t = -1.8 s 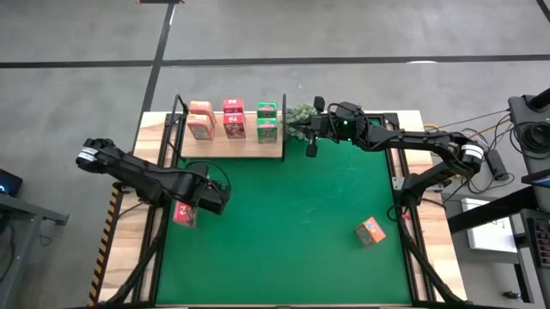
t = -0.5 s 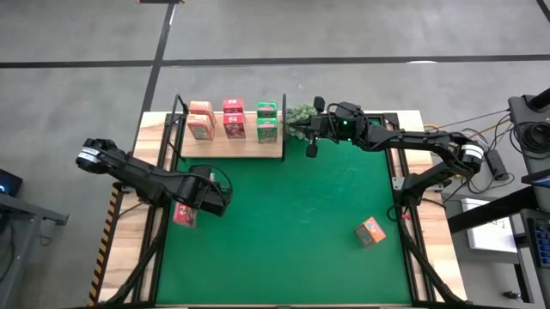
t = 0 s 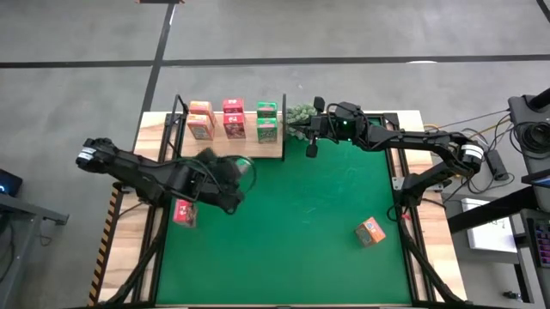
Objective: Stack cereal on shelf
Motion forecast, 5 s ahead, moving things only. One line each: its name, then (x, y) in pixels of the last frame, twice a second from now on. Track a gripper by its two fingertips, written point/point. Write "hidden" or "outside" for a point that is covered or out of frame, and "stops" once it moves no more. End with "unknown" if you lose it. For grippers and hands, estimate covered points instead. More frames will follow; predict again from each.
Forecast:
green cereal box: (238, 169) (269, 165) (261, 148) (263, 145) stops
robot's left gripper: (233, 165)/(239, 173) (261, 160)/(261, 170) (257, 141)/(256, 150) (259, 139)/(259, 147) (261, 133)/(261, 143) (262, 130)/(262, 142) (262, 130)/(262, 142) (262, 130)/(262, 142) (260, 126)/(261, 140) (248, 128)/(249, 141) (249, 135)/(249, 136)
robot's right gripper: (289, 124)/(289, 124) (292, 132)/(292, 132) (294, 137)/(294, 137) stops

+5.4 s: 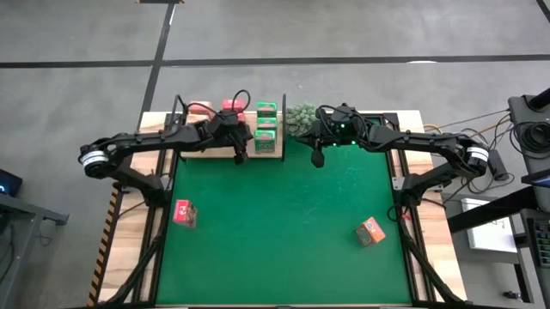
red cereal box: (235, 126) (235, 126) (236, 127) (245, 141) stops
robot's left gripper: (253, 137)/(253, 137) (254, 139)/(254, 139) (252, 145)/(252, 145) (251, 182)/(251, 182) (241, 195)/(241, 195) (247, 210)/(247, 210) stops
robot's right gripper: (294, 139)/(294, 139) (294, 139)/(294, 139) (295, 142)/(295, 142) (299, 155)/(299, 155) (325, 230)/(325, 230) (377, 243)/(377, 242) (371, 232)/(380, 223) (369, 232)/(381, 220) (365, 230)/(379, 217) (365, 232)/(378, 219) (363, 234)/(371, 226)

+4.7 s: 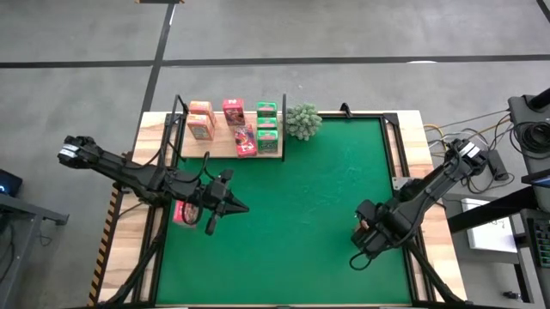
orange cereal box: (367, 231) (363, 231) (327, 227) (284, 187) (244, 153) (223, 141) (216, 140) (212, 142) (209, 143) stops
robot's left gripper: (249, 209)/(249, 209) (246, 208)/(246, 208) (238, 207)/(238, 207) (221, 179)/(221, 179) (198, 161)/(198, 161) (196, 159)/(196, 159) (196, 159)/(196, 159) (197, 160)/(197, 160) (203, 150)/(203, 150) (220, 157)/(220, 157) (205, 157)/(205, 157)
robot's right gripper: (366, 232)/(377, 221) (362, 233)/(369, 226) (331, 226)/(336, 217) (288, 184)/(290, 174) (246, 157)/(247, 147) (225, 143)/(225, 133) (221, 146)/(222, 137) (220, 149)/(221, 136) (227, 148)/(228, 133) (251, 164)/(250, 151) (263, 174)/(261, 161)

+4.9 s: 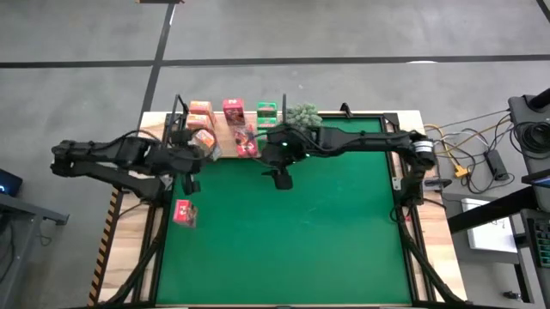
robot's left gripper: (211, 160)/(211, 160) (201, 144)/(201, 144) (205, 140)/(205, 140) (208, 134)/(202, 148) (210, 132)/(204, 147) (208, 136)/(205, 145) (198, 139)/(197, 147) (197, 132)/(197, 141) (197, 133)/(197, 142) (198, 128)/(198, 140) (223, 129)/(226, 139)
robot's right gripper: (261, 173)/(259, 160) (268, 175)/(266, 162) (271, 177)/(269, 164) stops

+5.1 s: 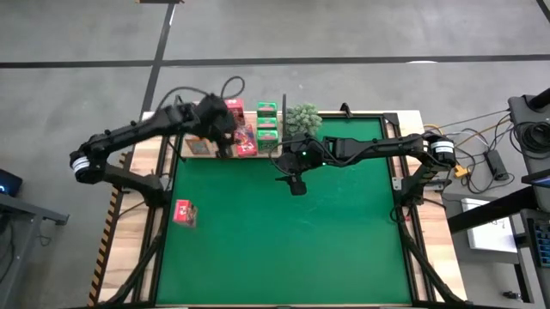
red cereal box: (245, 141) (245, 141) (245, 141) (244, 180) (244, 196) (249, 196) (272, 199) (281, 201) (286, 202) (286, 203) (290, 209)
robot's left gripper: (232, 133)/(235, 141) (243, 140)/(244, 142) (244, 144)/(244, 145) (242, 184)/(243, 185) (243, 207)/(243, 207) (243, 211)/(243, 211) (277, 217)/(277, 217) (267, 207)/(267, 207) (271, 216)/(271, 216) stops
robot's right gripper: (274, 179)/(272, 166) (274, 179)/(272, 166) (273, 178)/(271, 165) (278, 181)/(275, 169) (291, 212)/(288, 201) (294, 231)/(290, 218) (294, 234)/(291, 221) (304, 234)/(301, 222) (306, 207)/(307, 195) (297, 209)/(297, 204) (302, 216)/(302, 216)

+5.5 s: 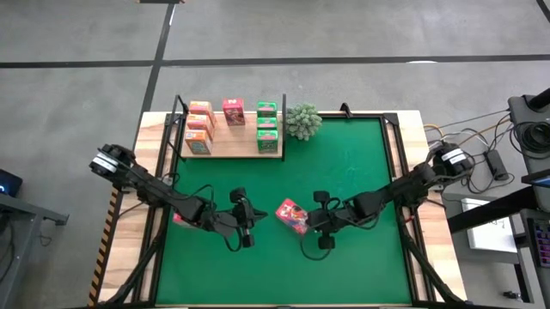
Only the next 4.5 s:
red cereal box: (294, 216) (295, 216) (297, 216) (285, 208) (285, 208) (285, 208) (292, 215) (295, 221) (292, 220) (290, 219)
robot's right gripper: (306, 223)/(306, 223) (307, 226)/(307, 226) (311, 231)/(311, 231) (310, 231)/(310, 231) (303, 223)/(303, 223) (297, 216)/(297, 216) (302, 223)/(302, 223) (302, 224)/(302, 224) (306, 227)/(306, 227) (320, 223)/(320, 223)

